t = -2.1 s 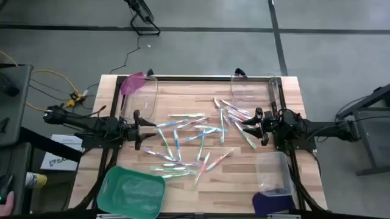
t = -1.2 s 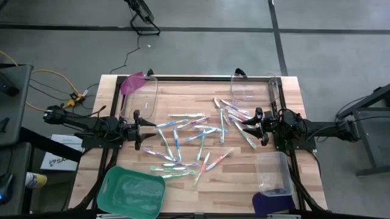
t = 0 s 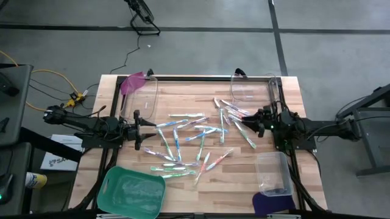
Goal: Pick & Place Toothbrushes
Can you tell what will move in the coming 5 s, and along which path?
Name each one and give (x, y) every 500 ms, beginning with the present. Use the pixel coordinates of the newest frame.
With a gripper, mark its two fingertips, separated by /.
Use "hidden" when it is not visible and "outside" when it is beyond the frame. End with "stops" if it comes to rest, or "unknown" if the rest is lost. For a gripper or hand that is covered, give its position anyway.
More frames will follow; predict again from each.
robot's left gripper: (156, 127)/(156, 135) (156, 127)/(156, 135) (156, 125)/(156, 133) (155, 122)/(156, 130) (149, 116)/(152, 123) stops
robot's right gripper: (242, 121)/(242, 117) (232, 117)/(234, 114) (226, 120)/(230, 117) (221, 123)/(226, 120) (219, 121)/(224, 119) (218, 124)/(223, 122) (218, 125)/(223, 123) (218, 125)/(223, 122) (217, 125)/(221, 123) (219, 126)/(219, 125) (221, 124)/(222, 124)

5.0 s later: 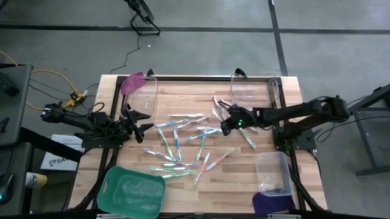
green wrapped toothbrush: (223, 122) (243, 139) (261, 155) (272, 166) (276, 170) (276, 172) (274, 175) stops
robot's right gripper: (221, 124)/(222, 124) (241, 140)/(242, 140) (258, 156)/(259, 156) (269, 167)/(269, 167) (283, 168)/(284, 168) (279, 170)/(281, 169) (276, 169)/(279, 166) (272, 168)/(278, 164) (258, 148)/(263, 143) (251, 137)/(257, 133) (248, 139)/(254, 135)

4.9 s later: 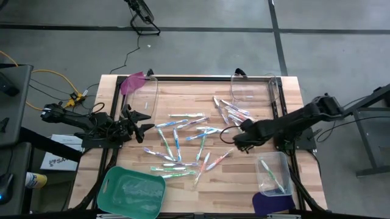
green wrapped toothbrush: (245, 134) (245, 134) (245, 134) (245, 134) (245, 134) (249, 136) (254, 141) (258, 149) (263, 157) (269, 165) (276, 173)
robot's right gripper: (248, 139)/(254, 134) (245, 139)/(251, 134) (244, 140)/(250, 136) (245, 140)/(249, 137) (247, 138)/(247, 138) (251, 139)/(251, 139) (253, 139)/(253, 139) (258, 149)/(258, 149) (268, 164)/(268, 164) (280, 176)/(280, 176) (283, 178)/(283, 178)

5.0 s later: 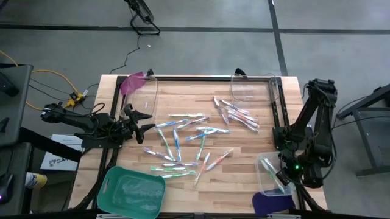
robot's right gripper: (283, 178)/(283, 178) (283, 176)/(283, 175) (281, 174)/(285, 171) (271, 168)/(273, 164) (261, 144)/(265, 140) (256, 130)/(261, 127) (250, 129)/(255, 126) (249, 129)/(254, 125) (247, 127)/(251, 123) stops

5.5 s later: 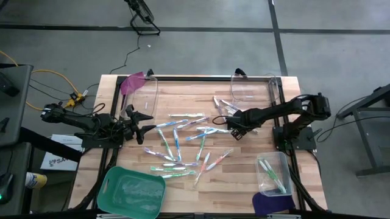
purple wrapped toothbrush: (243, 123) (243, 125) (243, 125) (237, 125) (237, 120) (241, 109) (249, 95) (255, 87) (253, 90) (251, 92) (250, 93)
robot's right gripper: (243, 128)/(247, 124) (244, 127)/(245, 126) (246, 128)/(246, 128) (237, 127)/(238, 127) (234, 125)/(234, 124) (241, 109)/(242, 108) (249, 95)/(249, 94) (259, 88)/(259, 87) (257, 87)/(258, 86) (255, 87)/(259, 83) (240, 97)/(245, 94)

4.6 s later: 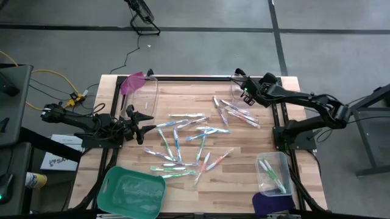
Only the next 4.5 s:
purple wrapped toothbrush: (221, 111) (221, 111) (221, 111) (221, 111) (221, 111) (221, 111) (219, 114) (225, 111) (239, 99) (251, 91)
robot's right gripper: (255, 88)/(260, 83) (237, 99)/(242, 96) (224, 105)/(229, 101) (217, 114)/(223, 110) (219, 114)/(224, 111) (220, 114)/(220, 114) (216, 116)/(216, 116) (229, 115)/(229, 115) (241, 102)/(241, 102) (256, 90)/(256, 90)

